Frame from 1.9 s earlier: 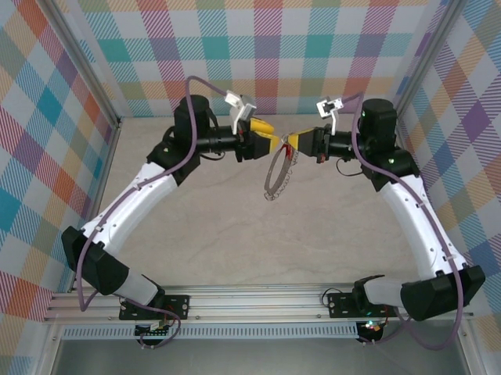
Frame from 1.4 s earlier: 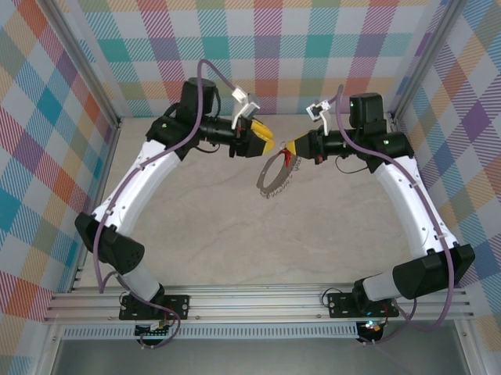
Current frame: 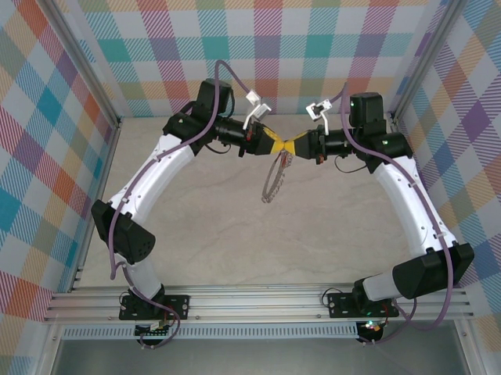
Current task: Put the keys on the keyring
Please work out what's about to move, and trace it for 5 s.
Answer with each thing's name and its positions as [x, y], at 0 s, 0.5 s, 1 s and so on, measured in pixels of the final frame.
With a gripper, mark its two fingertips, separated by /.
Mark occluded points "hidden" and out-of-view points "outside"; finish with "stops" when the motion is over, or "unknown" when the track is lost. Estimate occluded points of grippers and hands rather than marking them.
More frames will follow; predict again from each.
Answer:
large metal keyring holder: [276, 173] [277, 175] [278, 171] [279, 159] [278, 154] [271, 155] [273, 156] [278, 158] [281, 156] stops
red-headed key: [285, 159] [287, 161] [287, 158] [286, 146] [283, 145] stops
robot's left gripper: [283, 147]/[283, 147] [285, 147]/[285, 148] [285, 141]/[285, 141] [285, 133]/[285, 133] [285, 130]/[285, 130] [283, 131]/[283, 131] [283, 130]/[283, 130] [282, 126]/[282, 126] stops
robot's right gripper: [285, 147]/[285, 146] [286, 149]/[287, 148] [284, 157]/[285, 155] [281, 159]/[281, 159] [273, 159]/[273, 159] [270, 159]/[270, 159] [290, 165]/[293, 161] [296, 139]/[299, 137] [292, 130]/[295, 130] [287, 134]/[288, 133] [285, 133]/[286, 132]

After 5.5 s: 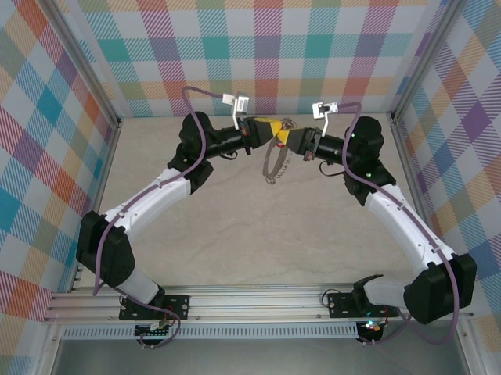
large metal keyring holder: [279, 152] [282, 156] [280, 154] [279, 154] [280, 154] [281, 153] [280, 155] [283, 157] [280, 165] stops
red-headed key: [281, 144] [287, 142] [287, 140] [287, 140] [287, 140] [284, 140] [286, 143] [291, 150] stops
robot's left gripper: [281, 125]/[281, 125] [283, 124]/[283, 124] [283, 123]/[283, 123] [283, 123]/[283, 123] [283, 123]/[283, 123] [283, 122]/[283, 122] [274, 119]/[278, 122] [271, 110]/[274, 118] [277, 136]/[278, 141] [286, 141]/[287, 145] [285, 137]/[286, 143]
robot's right gripper: [278, 135]/[278, 135] [291, 137]/[293, 136] [297, 128]/[300, 126] [292, 123]/[294, 122] [285, 125]/[287, 124] [284, 125]/[284, 125] [288, 126]/[289, 126] [291, 136]/[291, 136] stops

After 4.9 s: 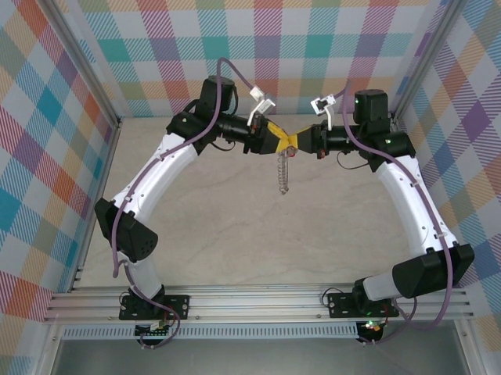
large metal keyring holder: [283, 164] [279, 164] [280, 163] [280, 166] [287, 160] [287, 158] [287, 157] [285, 152] stops
red-headed key: [290, 152] [290, 152] [290, 153] [290, 151] [295, 150] [294, 146] [292, 142] [292, 136] [294, 139] [296, 142] [296, 143]
robot's left gripper: [287, 140]/[288, 145] [277, 127]/[279, 133] [284, 133]/[286, 138] [287, 136]/[287, 137] [291, 136]/[291, 136] [290, 126]/[290, 126] stops
robot's right gripper: [289, 140]/[289, 140] [288, 140]/[289, 140] [288, 140]/[288, 139] [288, 139]/[288, 138] [292, 139]/[296, 136] [296, 142]/[299, 140] [296, 140]/[297, 138] [293, 141]/[293, 141] [281, 147]/[281, 147] [306, 150]/[308, 148] [304, 139]/[305, 137]

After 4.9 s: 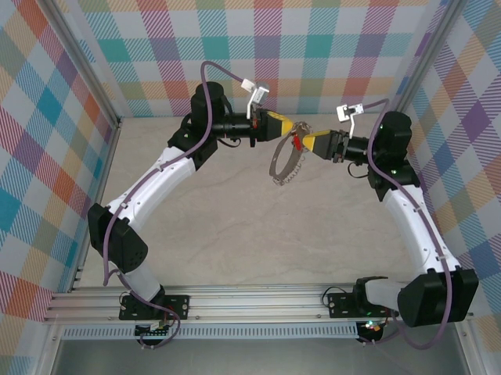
large metal keyring holder: [290, 153] [287, 153] [284, 153] [284, 155] [283, 156] [285, 154] [286, 151] [286, 151] [282, 153] [276, 151] [275, 147]
red-headed key: [297, 143] [291, 143] [287, 142] [291, 139] [294, 137] [295, 137] [295, 138] [293, 138] [289, 139] [282, 144] [281, 142]
robot's right gripper: [304, 141]/[305, 139] [298, 133]/[299, 131] [293, 133]/[293, 133] [288, 137]/[288, 135] [286, 150]/[286, 150] [286, 150]/[287, 150] [297, 159]/[300, 154] [293, 145]/[297, 141] [291, 140]/[292, 139] [287, 141]/[287, 141] [278, 140]/[278, 140]

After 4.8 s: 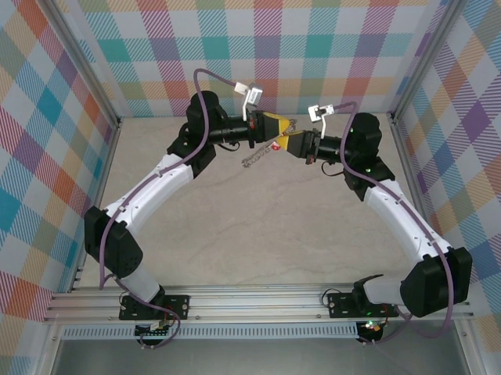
large metal keyring holder: [269, 144] [283, 152] [288, 153] [287, 153] [286, 152] [285, 152] [282, 152] [283, 166] stops
red-headed key: [276, 145] [289, 137] [289, 139] [289, 140] [289, 141] [288, 140] [288, 139] [287, 157] stops
robot's left gripper: [289, 123]/[289, 123] [288, 124]/[288, 124] [288, 122]/[288, 122] [288, 122]/[288, 122] [288, 122]/[289, 122] [289, 122]/[289, 122] [286, 120]/[288, 122] [271, 113]/[274, 121] [278, 136]/[278, 140] [282, 139]/[283, 143] [282, 135]/[283, 139]
robot's right gripper: [278, 140]/[278, 140] [282, 145]/[284, 143] [303, 143]/[307, 140] [299, 129]/[302, 128] [292, 127]/[295, 126] [291, 124]/[292, 123] [292, 124]/[292, 124] [293, 137]/[293, 137] [288, 142]/[288, 142] stops

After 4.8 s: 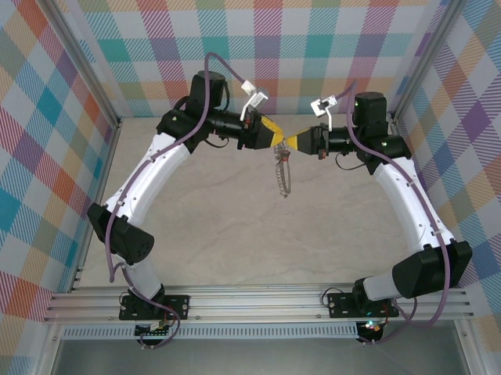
red-headed key: [284, 156] [286, 155] [285, 156] [286, 155] [286, 156] [287, 157] [287, 157] [289, 157] [292, 154] [296, 152] [292, 150]
robot's left gripper: [282, 134]/[283, 139] [283, 135]/[283, 140] [283, 138]/[284, 142] [286, 141]/[286, 144] [280, 132]/[282, 138] [283, 135]/[284, 140] [286, 143]/[287, 146] [287, 141]/[288, 143] [288, 140]/[288, 140] [291, 137]/[291, 137] [290, 132]/[290, 132]
robot's right gripper: [287, 142]/[287, 142] [287, 140]/[287, 140] [287, 140]/[287, 140] [287, 140]/[287, 140] [287, 141]/[287, 141] [288, 140]/[288, 140] [288, 140]/[288, 140] [288, 141]/[288, 140] [288, 139]/[289, 138] [303, 150]/[309, 145] [297, 154]/[302, 149]

